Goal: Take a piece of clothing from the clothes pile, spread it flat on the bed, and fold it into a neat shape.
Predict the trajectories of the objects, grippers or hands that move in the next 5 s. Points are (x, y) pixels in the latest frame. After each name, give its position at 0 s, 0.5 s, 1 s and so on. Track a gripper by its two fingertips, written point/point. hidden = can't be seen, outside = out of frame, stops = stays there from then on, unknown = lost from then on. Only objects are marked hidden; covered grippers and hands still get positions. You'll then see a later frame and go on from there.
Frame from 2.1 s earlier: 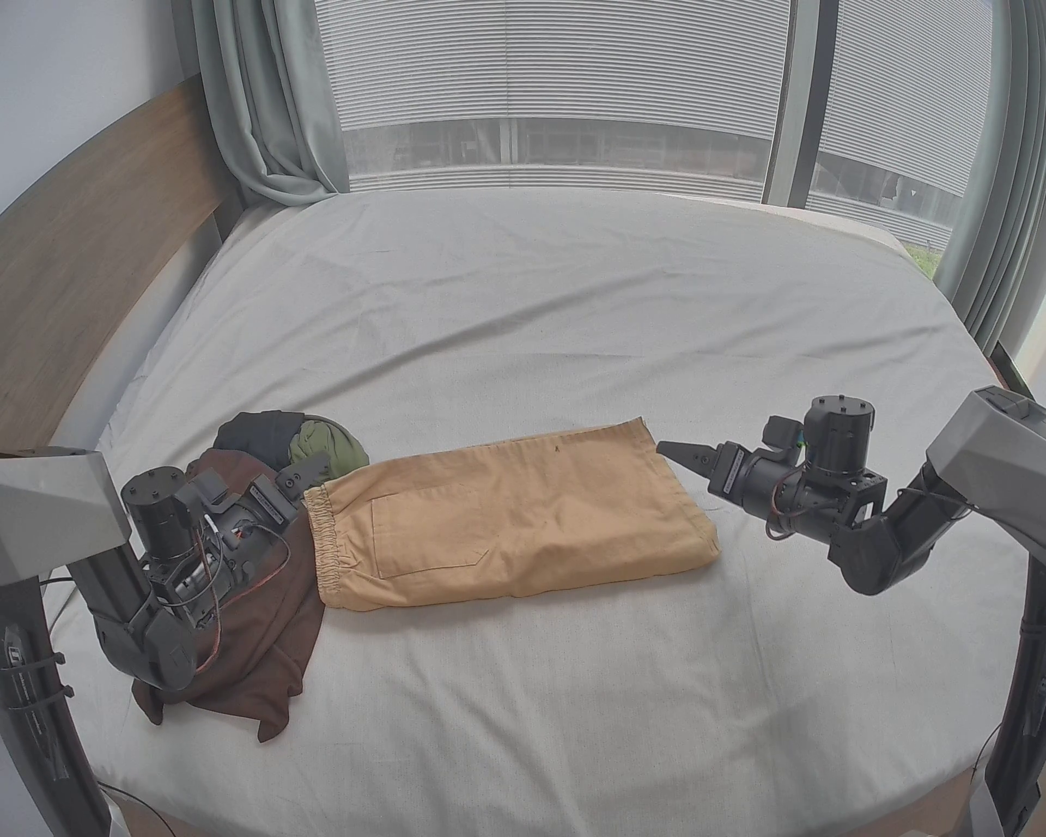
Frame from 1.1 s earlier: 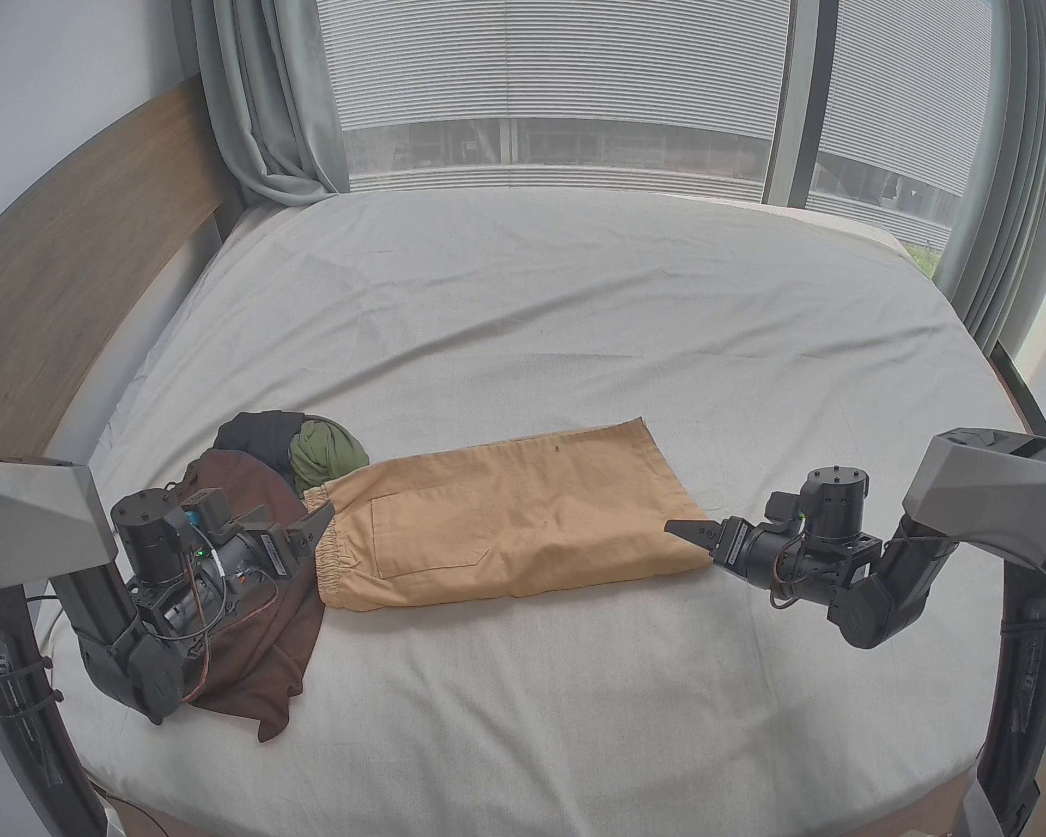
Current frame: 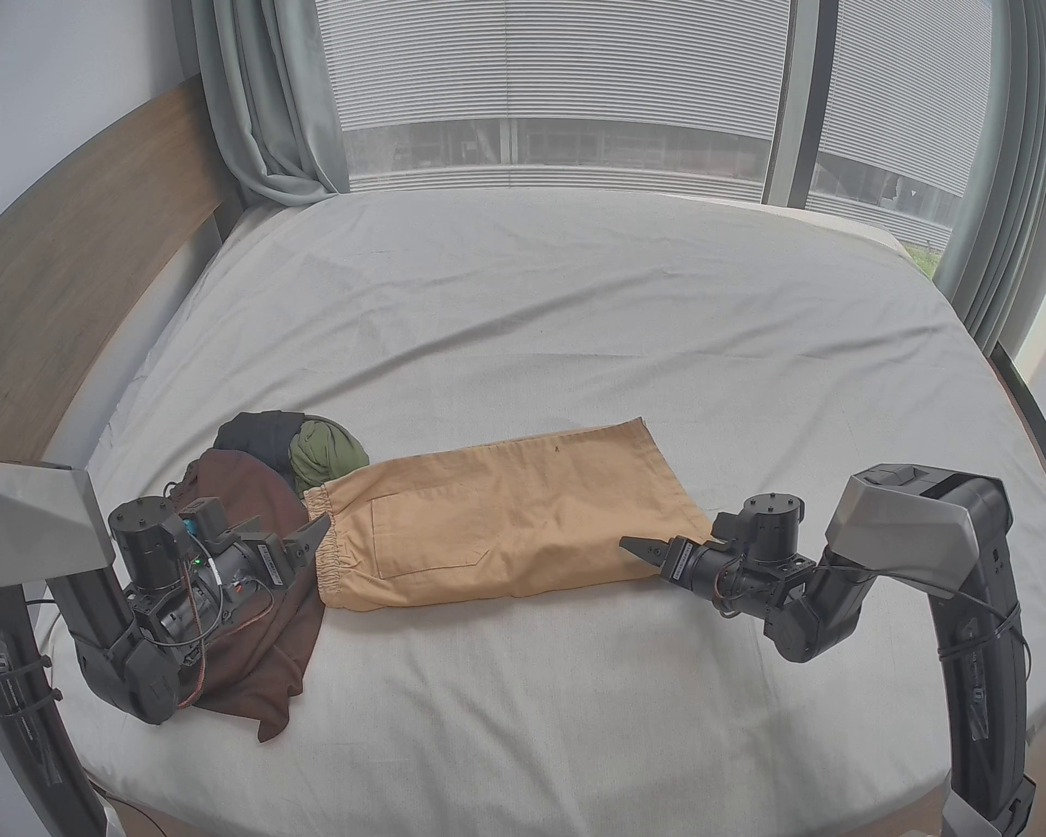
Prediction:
tan shorts: (515, 518) (515, 518) (517, 521) (534, 540) (569, 571) (589, 587) (595, 593) stops
robot's left gripper: (261, 518)/(325, 517) (261, 518)/(326, 516) (262, 519)/(326, 517) (263, 521)/(327, 519) (268, 532)/(331, 529) (293, 551)/(351, 551) (311, 561)/(363, 565) (315, 570)/(368, 575) (324, 588)/(376, 592) (345, 616)/(392, 614) (372, 610)/(420, 607)
robot's right gripper: (625, 539)/(670, 559) (604, 536)/(648, 556) (627, 553)/(629, 554) (651, 576)/(654, 577) (699, 612)/(702, 613) (726, 640)/(729, 640) (703, 650)/(754, 653) (674, 704)/(724, 688) (681, 671)/(721, 652) (693, 648)/(733, 631) (692, 646)/(732, 629)

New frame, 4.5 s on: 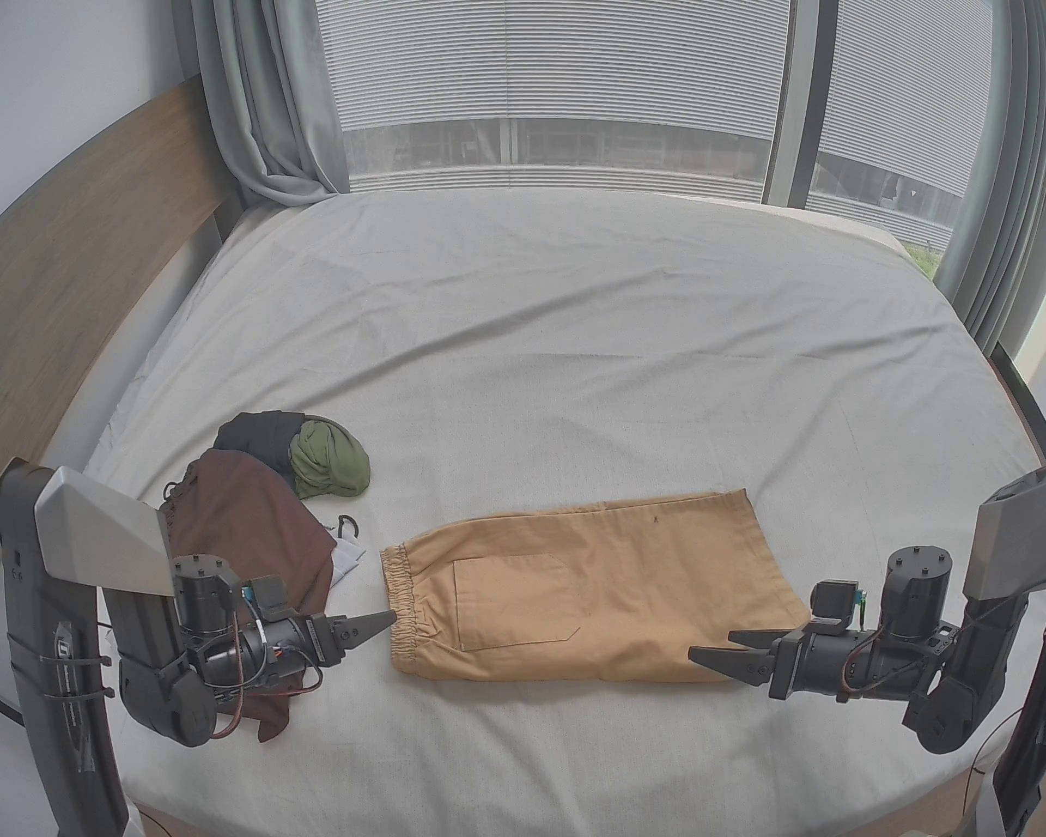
tan shorts: (595, 593) (595, 593) (595, 593) (595, 594) (590, 594) (577, 592) (544, 590) (503, 587) (513, 587) (542, 584) (575, 580)
robot's left gripper: (345, 616)/(392, 614) (372, 610)/(420, 607) (404, 607)/(452, 599) (420, 605)/(463, 596) (430, 605)/(436, 603) (414, 589)/(420, 586) (381, 578)/(386, 575) (333, 568)/(338, 565) (346, 555)/(351, 552) (436, 517)/(441, 514) (521, 515)/(526, 512)
robot's right gripper: (693, 648)/(733, 631) (692, 646)/(732, 629) (691, 645)/(731, 629) (690, 646)/(731, 630) (692, 641)/(732, 627) (697, 632)/(738, 622) (695, 636)/(736, 626) (694, 636)/(735, 625) (695, 637)/(735, 627) (695, 635)/(736, 625) (703, 606)/(744, 600)

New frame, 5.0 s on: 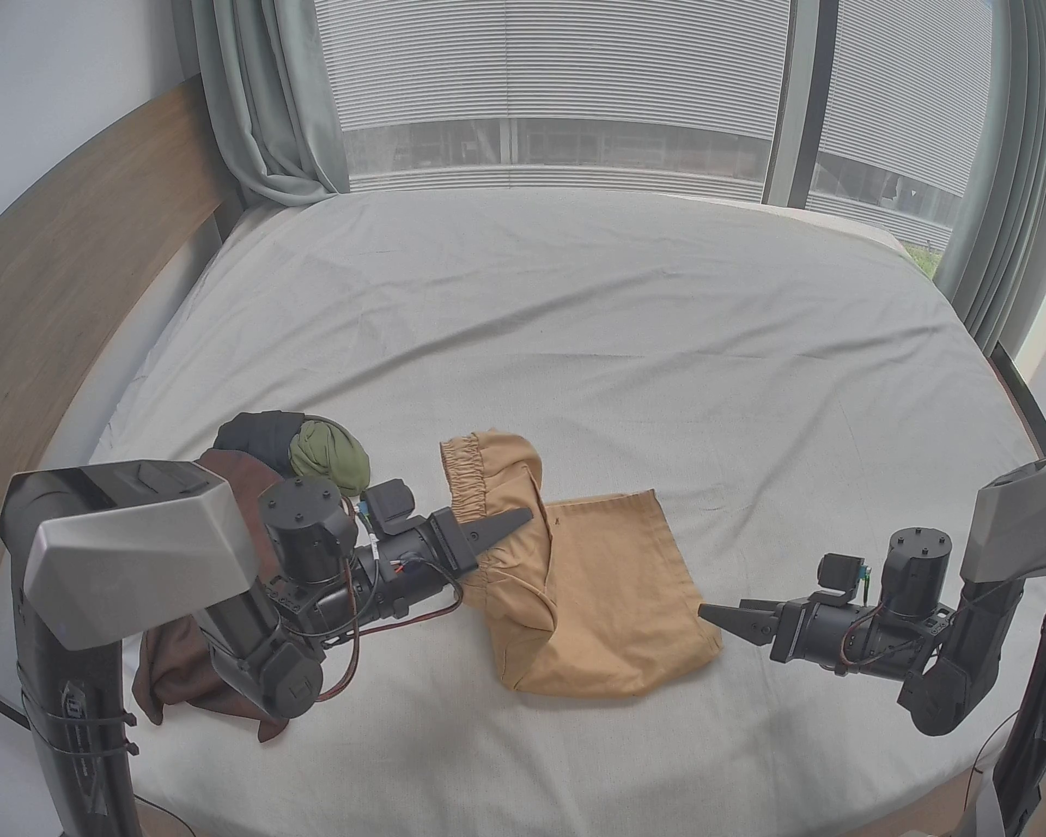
tan shorts: (575, 580) (588, 583) (601, 585) (603, 591) stops
robot's left gripper: (521, 515)/(526, 512) (568, 523)/(574, 520) (604, 538)/(609, 535) (594, 544)/(637, 518) (581, 548)/(627, 523) (544, 533)/(596, 518) (395, 515)/(448, 518) (320, 520)/(378, 550) (319, 539)/(376, 571) stops
robot's right gripper: (703, 606)/(744, 600) (713, 571)/(754, 570) (724, 554)/(763, 557) (724, 553)/(763, 557) (724, 556)/(764, 559) (722, 561)/(761, 564) (718, 566)/(759, 568) (706, 604)/(752, 605) (688, 629)/(735, 632) (665, 616)/(711, 627) (649, 616)/(694, 630)

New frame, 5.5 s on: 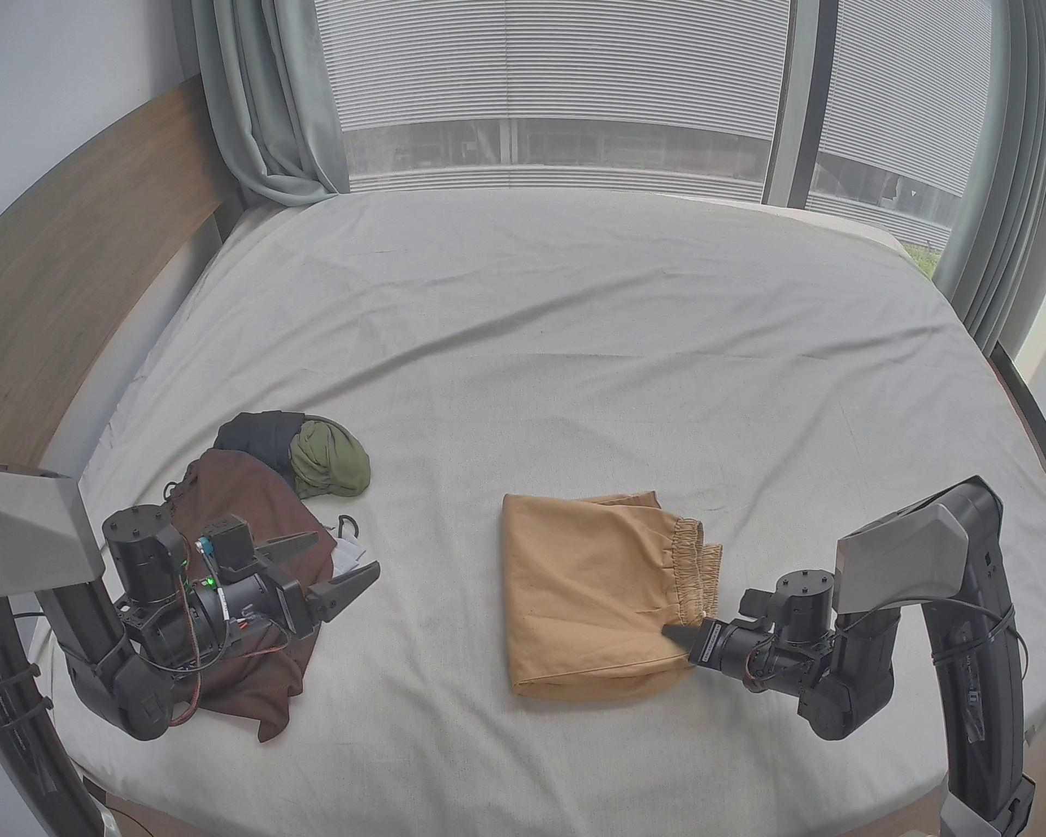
tan shorts: (606, 595) (603, 595) (600, 575) (597, 556) (593, 536) (584, 500) (575, 463) (566, 431) (562, 420) (568, 441) (585, 475)
robot's left gripper: (317, 534)/(375, 567) (315, 528)/(373, 560) (311, 525)/(368, 556) (305, 517)/(364, 549) (320, 525)/(383, 558) (346, 538)/(412, 573) stops
robot's right gripper: (668, 626)/(675, 629) (662, 624)/(672, 627) (651, 598)/(661, 600) (640, 553)/(649, 555) (626, 500)/(635, 503) (612, 452)/(622, 456) (603, 413)/(612, 418) (593, 380)/(603, 386) (589, 357)/(598, 363) (605, 394)/(614, 400) (629, 469)/(638, 473)

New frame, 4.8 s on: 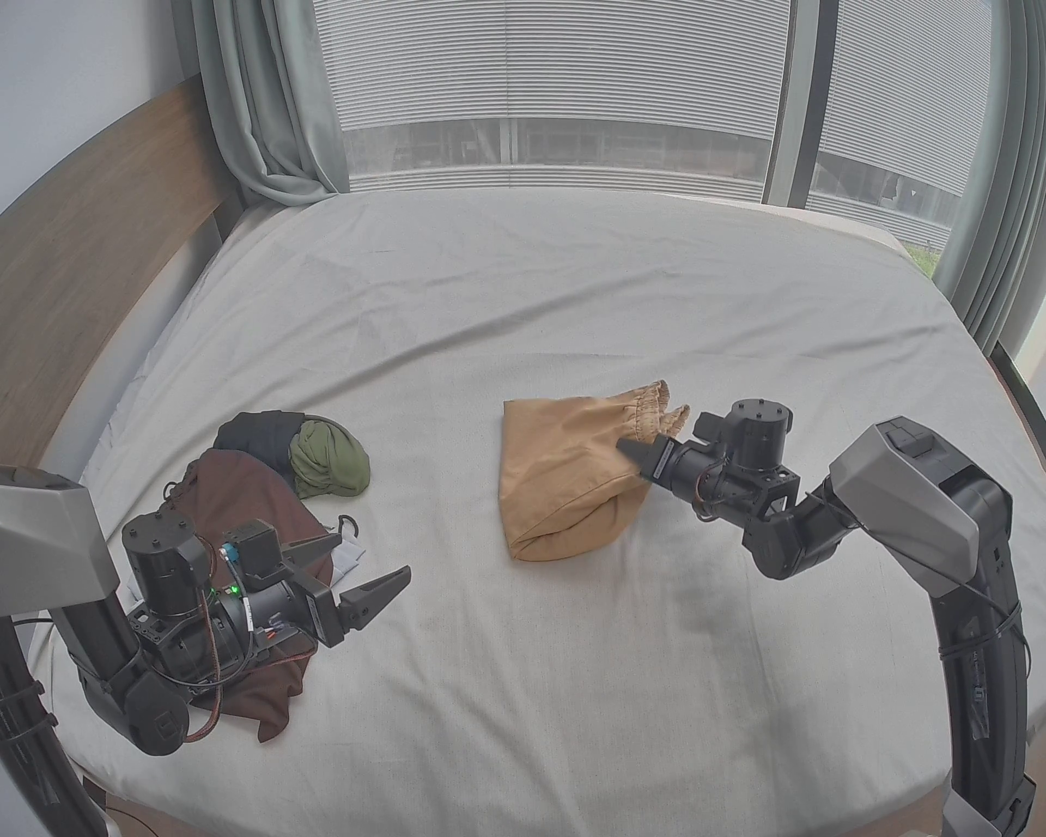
tan shorts: (580, 471) (592, 482) stops
robot's left gripper: (340, 537)/(406, 570) (340, 538)/(406, 572) (340, 537)/(405, 570) (340, 535)/(406, 568) (337, 533)/(402, 566) (339, 525)/(403, 550) (391, 543)/(458, 586) (348, 630)/(410, 713) (206, 652)/(253, 750) (119, 723)/(184, 786) (62, 696)/(143, 756)
robot's right gripper: (623, 439)/(632, 444) (634, 489)/(643, 493) (648, 463)/(689, 483) (652, 411)/(695, 433) (614, 469)/(662, 484) (625, 446)/(674, 465) (720, 452)/(775, 455) (888, 515)/(926, 495) (983, 648)/(1010, 600) (999, 670)/(1040, 643) (1001, 681)/outside

